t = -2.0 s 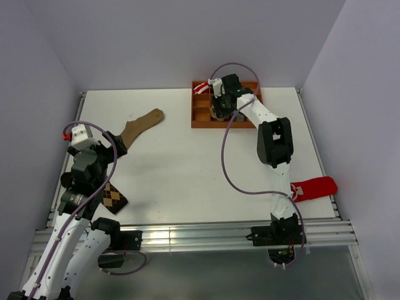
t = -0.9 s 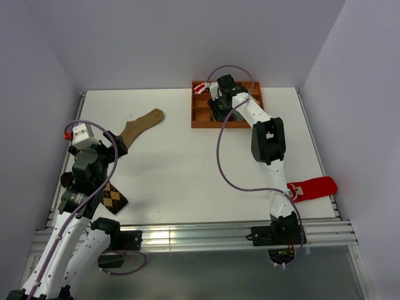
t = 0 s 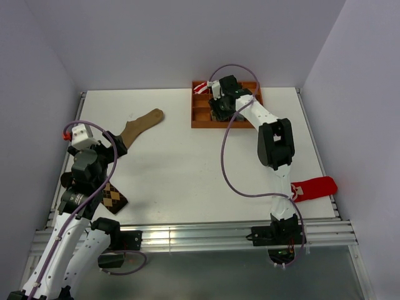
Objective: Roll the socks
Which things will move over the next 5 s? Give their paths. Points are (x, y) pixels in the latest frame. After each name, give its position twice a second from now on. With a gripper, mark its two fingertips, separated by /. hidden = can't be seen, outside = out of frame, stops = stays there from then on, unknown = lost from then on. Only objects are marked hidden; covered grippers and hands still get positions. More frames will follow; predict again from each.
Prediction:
brown argyle sock: (96, 190) (96, 190) (96, 190) (96, 190) (96, 190) (96, 190) (101, 189) (139, 175) (165, 164) (169, 161) (173, 161)
robot's left gripper: (97, 145)/(119, 136) (97, 145)/(119, 136) (98, 146)/(120, 137) (98, 147)/(120, 138) (106, 163)/(124, 149) (108, 187)/(122, 171) (111, 191)/(125, 176) (145, 180)/(161, 168) (180, 167)/(198, 160) (173, 172)/(189, 173) (187, 173)/(198, 176)
robot's right gripper: (217, 120)/(224, 116) (221, 119)/(222, 118) (216, 119)/(227, 114) (238, 109)/(255, 108) (245, 136)/(264, 137) (230, 157)/(246, 158) (229, 157)/(245, 157) (230, 156)/(245, 155) (228, 159)/(242, 157) (223, 168)/(235, 164) (221, 175)/(234, 171)

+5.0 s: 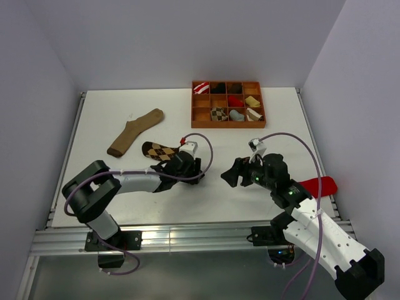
brown argyle sock: (174, 161) (178, 162) (178, 162) (179, 162) (180, 163) (181, 164) (181, 164) (182, 165) stops
robot's left gripper: (189, 173)/(200, 176) (198, 166)/(212, 172) (199, 173)/(211, 182) (198, 173)/(208, 181) (203, 177)/(203, 177) (207, 177)/(207, 177) stops
robot's right gripper: (221, 175)/(234, 171) (231, 168)/(244, 165) (238, 164)/(252, 165) (238, 166)/(252, 166) (237, 166)/(251, 167) (228, 169)/(240, 169) (216, 173)/(224, 175) (211, 180)/(217, 182) (208, 177)/(212, 180) (208, 175)/(212, 178) (205, 173)/(208, 176)

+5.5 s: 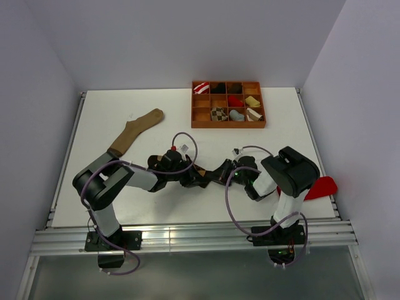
robot's left gripper: (205, 181)/(206, 181) (195, 175)/(210, 177) (200, 173)/(210, 179) (205, 177)/(211, 181) (208, 179)/(208, 179) (206, 182)/(206, 182) (202, 182)/(202, 182) (203, 181)/(203, 181) (203, 183)/(203, 183) (197, 177)/(208, 177) (199, 177)/(210, 181)
robot's right gripper: (207, 175)/(207, 175) (207, 173)/(207, 173) (208, 174)/(208, 174) (207, 175)/(207, 175) (206, 174)/(209, 175) (207, 159)/(215, 164) (210, 173)/(218, 178) (202, 174)/(208, 179) (205, 178)/(205, 178) (206, 171)/(206, 171) (208, 176)/(208, 176)

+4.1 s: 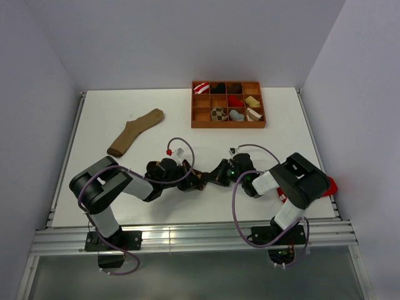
robot's left gripper: (203, 183)/(203, 183) (198, 175)/(209, 176) (199, 178)/(210, 182) (207, 181)/(209, 182) (203, 183)/(205, 183) (201, 183)/(202, 183) (204, 184)/(204, 184) (205, 183)/(206, 183) (201, 182)/(210, 183) (204, 178)/(213, 180) (209, 180)/(209, 180)
robot's right gripper: (205, 177)/(205, 177) (206, 172)/(206, 172) (208, 176)/(208, 176) (208, 176)/(208, 176) (206, 173)/(210, 175) (205, 170)/(213, 174) (204, 175)/(211, 179) (208, 176)/(208, 176) stops

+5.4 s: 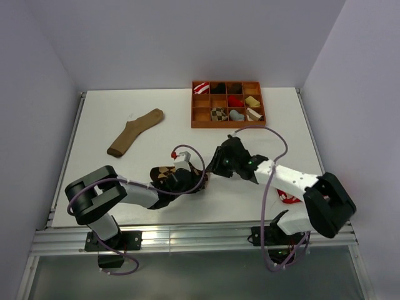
robot's left gripper: (204, 182)/(204, 182) (202, 184)/(202, 184) (202, 184)/(202, 184) (202, 185)/(202, 185) (196, 182)/(203, 179) (187, 181)/(191, 180) (182, 176)/(185, 175) (192, 177)/(202, 179) (200, 180)/(210, 185) (202, 185)/(205, 186) (200, 185)/(200, 185)
robot's right gripper: (207, 169)/(214, 172) (204, 172)/(212, 176) (202, 177)/(208, 181) (203, 179)/(203, 179) (204, 170)/(204, 170) (206, 176)/(206, 176) (206, 176)/(206, 176) (206, 178)/(206, 178) (206, 178)/(206, 178) (205, 179)/(205, 179) (202, 179)/(203, 179)

